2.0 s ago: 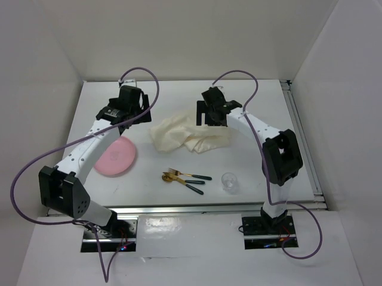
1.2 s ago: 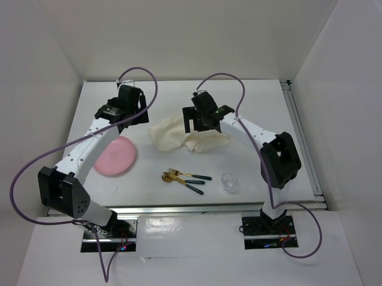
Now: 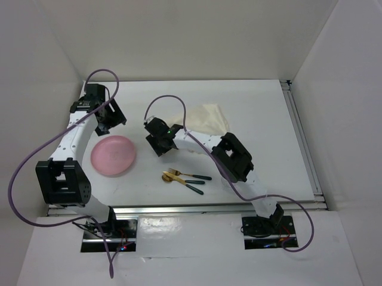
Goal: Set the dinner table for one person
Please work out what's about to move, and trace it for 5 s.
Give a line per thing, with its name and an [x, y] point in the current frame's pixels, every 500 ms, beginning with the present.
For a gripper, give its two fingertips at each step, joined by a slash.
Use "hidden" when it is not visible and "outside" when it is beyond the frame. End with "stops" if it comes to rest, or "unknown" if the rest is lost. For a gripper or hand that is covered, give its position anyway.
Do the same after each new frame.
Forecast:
cream cloth placemat: [196, 129] [197, 128] [201, 123] [202, 123] [208, 123] [213, 121] [216, 121] [212, 113] [194, 87] [195, 127] [195, 133]
robot's left gripper: [109, 132]/[124, 123] [113, 132]/[128, 124] [131, 127]/[144, 120] [177, 148]/[181, 145] [185, 135]/[196, 129] [185, 125]/[195, 120] [191, 117]/[194, 116] [187, 102]/[187, 102] [173, 57]/[173, 57] [158, 110]/[170, 111] [140, 139]/[150, 135]
robot's right gripper: [160, 153]/[167, 148] [160, 137]/[160, 137] [196, 87]/[196, 87] [202, 90]/[202, 90] [209, 89]/[209, 89] [218, 86]/[218, 86] [218, 86]/[218, 86] [226, 85]/[226, 85] [230, 66]/[230, 66] [236, 115]/[251, 116] [242, 127]/[247, 129]

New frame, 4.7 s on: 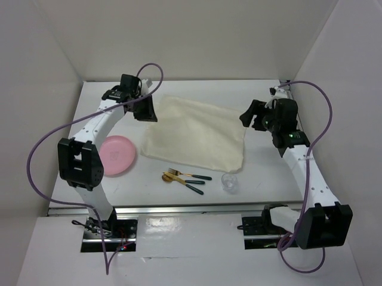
cream cloth placemat: [195, 133] [195, 133] [196, 128] [197, 121] [194, 115] [194, 116] [194, 116] [194, 113] [189, 104] [142, 120] [124, 131]
robot's left gripper: [155, 120]/[157, 120] [135, 150]/[147, 145] [146, 149]/[149, 148] [153, 129]/[153, 129] [143, 132]/[154, 128] [134, 140]/[147, 132] [144, 140]/[152, 136] [148, 137]/[148, 137] [141, 87]/[141, 87] [120, 78]/[120, 78] [132, 83]/[132, 83]
robot's right gripper: [241, 116]/[254, 119] [234, 144]/[246, 151] [231, 157]/[242, 163] [234, 139]/[234, 139] [231, 127]/[242, 133] [236, 141]/[245, 149] [233, 141]/[240, 148] [236, 146]/[236, 146] [250, 98]/[250, 98] [268, 80]/[268, 80] [208, 113]/[215, 113]

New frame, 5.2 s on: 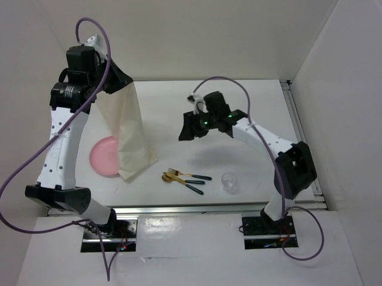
cream cloth placemat: [128, 131] [135, 132] [135, 132] [136, 132] [154, 120] [171, 115] [181, 124] [184, 121] [187, 124] [182, 132] [185, 130]
robot's left gripper: [131, 80]/[131, 80] [130, 81]/[130, 81] [130, 81]/[130, 81] [129, 81]/[129, 81] [128, 75]/[128, 75] [126, 74]/[126, 74] [140, 90]/[140, 90] [144, 91]/[144, 91] [135, 96]/[135, 96] [145, 90]/[145, 90] [142, 113]/[153, 106]
robot's right gripper: [179, 139]/[187, 136] [153, 156]/[161, 146] [142, 163]/[149, 154] [143, 153]/[143, 153] [166, 124]/[166, 124] [208, 101]/[208, 101] [229, 98]/[229, 98] [228, 103]/[228, 103] [239, 97]/[239, 97] [221, 99]/[225, 98] [222, 103]/[229, 103]

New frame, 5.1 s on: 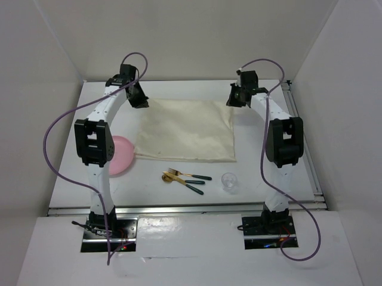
pink plate: [112, 155] [112, 155] [112, 155] [112, 155] [112, 155] [112, 155] [112, 155] [112, 155] [113, 150] [129, 129] [183, 117]
robot's left gripper: [147, 106]/[148, 106] [148, 122]/[148, 122] [147, 126]/[147, 126] [146, 133]/[146, 133] [146, 136]/[146, 136] [142, 132]/[146, 130] [102, 155]/[117, 142] [101, 183]/[113, 167] [107, 169]/[107, 169] [110, 136]/[110, 136] [167, 123]/[167, 123]
robot's right gripper: [227, 105]/[227, 105] [229, 116]/[229, 116] [235, 121]/[238, 122] [228, 134]/[239, 138] [232, 135]/[232, 135] [228, 126]/[240, 130] [227, 111]/[242, 116] [221, 119]/[234, 123] [221, 121]/[234, 125] [220, 122]/[233, 125] [230, 133]/[244, 138]

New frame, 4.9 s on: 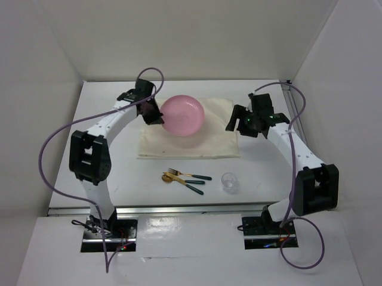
pink plate: [182, 115] [188, 127] stops
clear glass cup: [229, 182] [229, 182] [229, 182] [228, 181] [229, 167] [224, 130] [221, 104] stops
robot's left gripper: [162, 122]/[162, 122] [170, 132]/[170, 132] [165, 130]/[180, 125] [160, 112]/[175, 107] [160, 113]/[174, 109] [159, 115]/[173, 111] [153, 130]/[167, 125] [152, 152]/[168, 148] [144, 150]/[158, 146] [131, 131]/[146, 125] [132, 133]/[146, 127]
robot's right gripper: [226, 129]/[241, 133] [234, 155]/[248, 161] [225, 170]/[239, 177] [229, 179]/[237, 184] [236, 178]/[236, 178] [228, 127]/[228, 127] [227, 103]/[227, 103] [220, 104]/[233, 108] [224, 106]/[239, 109] [191, 187]/[200, 182] [188, 191]/[195, 185]

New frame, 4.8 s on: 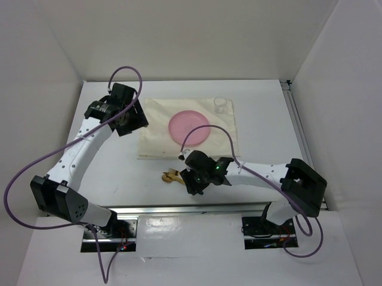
gold knife with dark handle: [184, 183] [183, 183] [181, 178] [189, 153] [210, 138] [219, 135] [218, 133] [218, 133] [218, 133] [218, 133] hidden
gold fork with dark handle: [190, 175] [191, 173] [192, 172] [192, 172] [192, 172] [192, 172] [192, 172] [192, 172] [192, 172] [194, 167] [178, 133]
robot's right gripper: [188, 192]/[195, 186] [188, 192]/[194, 186] [188, 186]/[190, 185] [186, 156]/[188, 155] [220, 144]/[222, 144] [219, 140]/[222, 141] [214, 135]/[223, 135] [196, 178]/[204, 173] [198, 178]/[203, 174] [200, 175]/[202, 173] [179, 141]/[181, 140]

